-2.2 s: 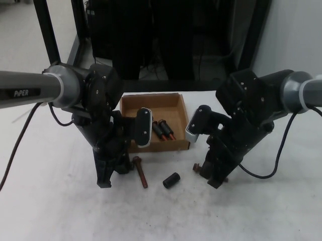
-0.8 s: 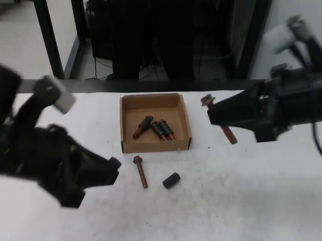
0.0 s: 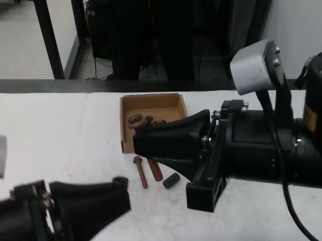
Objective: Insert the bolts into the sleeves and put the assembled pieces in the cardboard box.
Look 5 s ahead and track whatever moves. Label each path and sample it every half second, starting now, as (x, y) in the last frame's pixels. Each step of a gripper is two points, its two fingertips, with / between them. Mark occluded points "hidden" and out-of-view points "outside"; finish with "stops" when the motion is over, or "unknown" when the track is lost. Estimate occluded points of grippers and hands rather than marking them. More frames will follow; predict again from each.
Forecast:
rusty bolt: (146, 148) (145, 138) (145, 134) (147, 138) (149, 143) (151, 140) (154, 133) (155, 130) (155, 127) (149, 134) (146, 140)
black sleeve: (120, 190) (143, 197) (157, 198) (158, 190) (159, 181) (160, 178) (160, 177) (160, 175) (159, 171) (159, 171) (161, 169)
robot's left gripper: (117, 192)/(124, 202) (140, 216)/(147, 227) (155, 193)/(163, 200) (155, 179)/(162, 185) (160, 184)/(166, 190) (160, 182)/(166, 189) (160, 181)/(167, 189) (159, 175)/(166, 184) (158, 172)/(165, 181) (158, 172)/(165, 181) (160, 170)/(167, 179)
robot's right gripper: (141, 139)/(146, 134) (135, 134)/(139, 131) (140, 125)/(144, 123) (145, 133)/(148, 130) (145, 136)/(148, 133) (145, 136)/(149, 132) (150, 125)/(154, 122) (152, 122)/(155, 119) (151, 119)/(155, 116) (147, 124)/(150, 121) (141, 132)/(144, 129)

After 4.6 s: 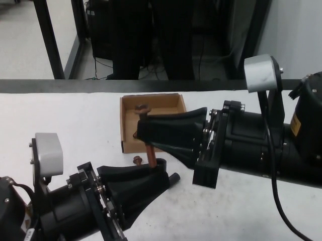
rusty bolt: (147, 136) (146, 141) (152, 130) (155, 125) (155, 128) (154, 132) (153, 140) (154, 150) (155, 161) (152, 135) (150, 110)
black sleeve: (159, 171) (161, 168) (161, 168) (161, 168) (161, 168) (161, 168) (160, 165) (159, 158) (157, 151) (155, 128) (152, 105)
robot's left gripper: (159, 171)/(166, 179) (160, 170)/(167, 179) (161, 171)/(168, 180) (161, 171)/(168, 180) (160, 171)/(167, 179) (160, 170)/(167, 178) (156, 158)/(163, 165) (160, 157)/(166, 164) (156, 154)/(163, 161) (164, 134)/(174, 137) (142, 96)/(152, 95)
robot's right gripper: (142, 127)/(146, 124) (141, 132)/(145, 129) (143, 120)/(146, 117) (151, 118)/(154, 115) (152, 118)/(155, 116) (148, 125)/(151, 123) (150, 127)/(154, 124) (167, 138)/(170, 135) (168, 175)/(177, 167) (213, 223)/(213, 223) (218, 237)/(218, 237)

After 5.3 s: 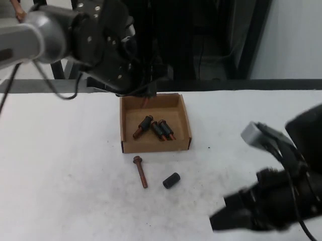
rusty bolt: (148, 95) (140, 98) (136, 122) (135, 128) stops
black sleeve: (150, 91) (142, 95) (137, 118) (137, 124) stops
black sleeve: (172, 180) (172, 180) (172, 180) (172, 180) (172, 180) (172, 180) (173, 182) (170, 181) (167, 180) (165, 174) (167, 146)
robot's left gripper: (149, 93)/(158, 92) (139, 101)/(148, 100) (130, 107)/(149, 101) (143, 62)/(156, 59) (150, 51)/(165, 48) (139, 101)/(152, 99) (139, 97)/(153, 95) (139, 93)/(152, 90) (138, 92)/(152, 89) (121, 144)/(133, 139) (123, 147)/(136, 140)
robot's right gripper: (217, 230)/(217, 230) (195, 169)/(200, 171) (167, 157)/(186, 166) (166, 164)/(185, 176) (173, 164)/(191, 178) (171, 166)/(186, 179) (168, 168)/(185, 178) (169, 180)/(188, 189) (165, 182)/(180, 190) (160, 176)/(170, 180) (163, 144)/(173, 146)

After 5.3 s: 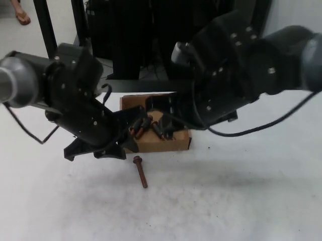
rusty bolt: (141, 171) (141, 171) (144, 171) (145, 170) (145, 168) (153, 159) (163, 149) (169, 159) (168, 200) (156, 193) (144, 186)
black sleeve: (168, 130) (189, 130) (195, 135) (194, 135) (198, 130) (218, 153) (242, 183) (257, 201) hidden hidden hidden
robot's left gripper: (126, 152)/(138, 146) (145, 179)/(158, 173) (141, 165)/(153, 160) (140, 169)/(153, 164) (146, 169)/(153, 166) (149, 171)/(154, 169) (160, 159)/(166, 158) (166, 143)/(172, 142) (167, 185)/(173, 186) (156, 198)/(162, 200) (138, 173)/(141, 173)
robot's right gripper: (164, 125)/(174, 126) (184, 123)/(194, 124) (190, 126)/(199, 127) (189, 127)/(197, 128) (193, 120)/(201, 121) (196, 115)/(204, 116) (226, 159)/(233, 155) (259, 201)/(265, 196) outside outside outside/(186, 236)

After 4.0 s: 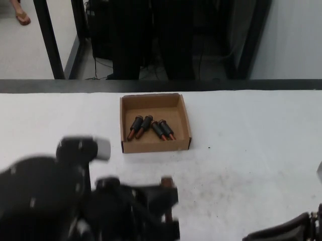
rusty bolt: (168, 200) (156, 193) (144, 186) (140, 183) (149, 185) (156, 187) (156, 186) (154, 184) (152, 180) (153, 183) (154, 186)
black sleeve: hidden hidden hidden (180, 235) (171, 226) (165, 220) (171, 224) (168, 217) (164, 216) (158, 208) (158, 208)
robot's left gripper: (167, 185)/(173, 186) (156, 198)/(162, 200) (138, 173)/(141, 173) (134, 166)/(137, 166) (148, 169)/(151, 171) (154, 173)/(158, 177) (154, 172)/(158, 176) (154, 173)/(158, 177) (151, 169)/(156, 173) (152, 170)/(156, 174) (154, 175)/(158, 179)
robot's right gripper: outside outside outside/(186, 236) (179, 240)/(184, 226) (164, 216)/(170, 202) (160, 221)/(166, 208) (166, 227)/(172, 214) (163, 220)/(169, 208) (159, 216)/(165, 204) (154, 207)/(160, 195) (154, 208)/(160, 196)

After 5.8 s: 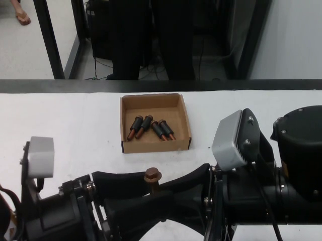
rusty bolt: (157, 194) (163, 177) (169, 140) (173, 107) (169, 97) (173, 114) (176, 127) stops
black sleeve: (159, 206) (162, 172) (169, 137) (173, 104) (168, 93) (171, 110) (174, 124) stops
robot's left gripper: (156, 183)/(171, 204) (144, 184)/(164, 204) (153, 203)/(154, 204) (143, 191)/(144, 191) (120, 174)/(120, 174) (116, 172)/(117, 172) (116, 172)/(117, 172) (117, 172)/(118, 172) (115, 166)/(115, 166) (76, 151)/(76, 151) (49, 179)/(50, 179)
robot's right gripper: (154, 203)/(160, 191) (156, 175)/(164, 163) (181, 121)/(191, 114) (166, 100)/(175, 97) (165, 83)/(174, 82) (169, 112)/(177, 111) (171, 121)/(179, 120) (174, 128)/(179, 128) (176, 71)/(176, 71) (213, 63)/(214, 63) outside

